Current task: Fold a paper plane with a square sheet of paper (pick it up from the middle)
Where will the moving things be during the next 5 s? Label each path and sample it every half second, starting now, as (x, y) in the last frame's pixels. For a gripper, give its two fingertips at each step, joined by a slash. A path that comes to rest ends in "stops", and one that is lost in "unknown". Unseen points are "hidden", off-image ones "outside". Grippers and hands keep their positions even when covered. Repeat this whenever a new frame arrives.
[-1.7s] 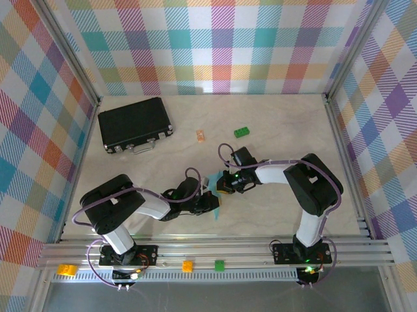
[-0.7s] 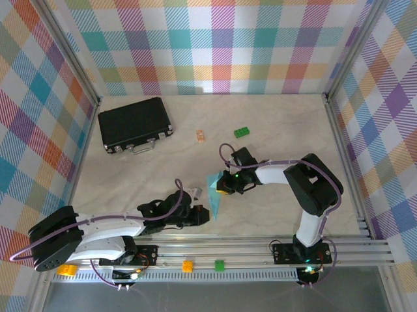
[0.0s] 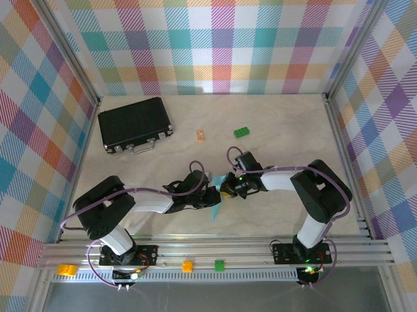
robot's left gripper: (220, 198)/(220, 198) (218, 202)/(218, 202) (218, 204)/(218, 204) (218, 204)/(218, 204) (220, 204)/(220, 204) (220, 204)/(220, 204) (218, 206)/(218, 206) (223, 204)/(224, 204) (212, 217)/(213, 217) (199, 226)/(199, 226) (201, 201)/(202, 201)
robot's right gripper: (220, 192)/(221, 192) (222, 192)/(223, 193) (216, 191)/(217, 191) (223, 189)/(224, 190) (233, 180)/(234, 180) (228, 175)/(229, 175) (224, 191)/(224, 191) (224, 191)/(224, 192) (224, 192)/(224, 192) (223, 191)/(224, 191) (224, 182)/(228, 183)

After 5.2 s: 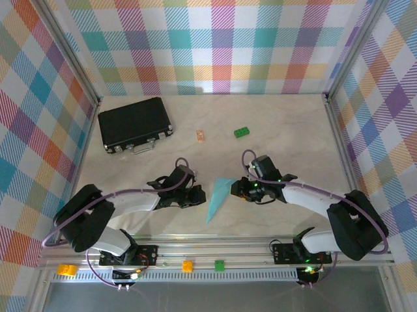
light blue folded paper: (221, 196) (222, 196) (222, 196) (222, 195) (218, 191) (214, 188) (208, 187) (205, 191) stops
robot's left gripper: (204, 199)/(205, 199) (210, 199)/(212, 199) (211, 200)/(214, 199) (212, 197)/(215, 196) (216, 198)/(220, 197) (220, 195)/(220, 195) (202, 187)/(203, 187) (203, 192)/(203, 192) (200, 192)/(207, 192) (196, 196)/(205, 195) (198, 200)/(207, 199)
robot's right gripper: (230, 193)/(235, 195) (230, 196)/(233, 198) (227, 197)/(230, 198) (227, 196)/(230, 197) (227, 198)/(230, 199) (227, 197)/(230, 199) (221, 184)/(228, 188) (209, 188)/(214, 191) (210, 192)/(211, 193) stops

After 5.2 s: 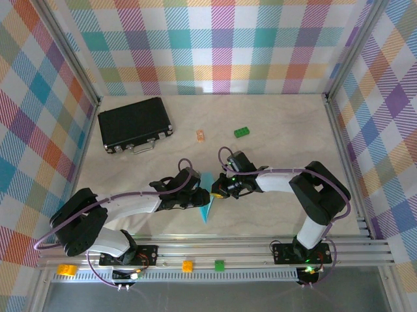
robot's left gripper: (202, 200)/(208, 199) (203, 202)/(207, 202) (205, 201)/(206, 201) (205, 194)/(206, 194) (203, 195)/(205, 195) (202, 195)/(205, 195) (203, 196)/(208, 196) (203, 196)/(211, 197) (198, 197)/(209, 197) (198, 186)/(211, 185) (154, 176)/(175, 171)
robot's right gripper: (210, 194)/(211, 194) (211, 194)/(211, 194) (210, 194)/(213, 196) (232, 183)/(237, 187) (238, 189)/(243, 192) (236, 189)/(242, 193) (235, 189)/(241, 193) (240, 186)/(248, 191) (242, 187)/(251, 192) (247, 183)/(259, 189) (276, 159)/(295, 163)

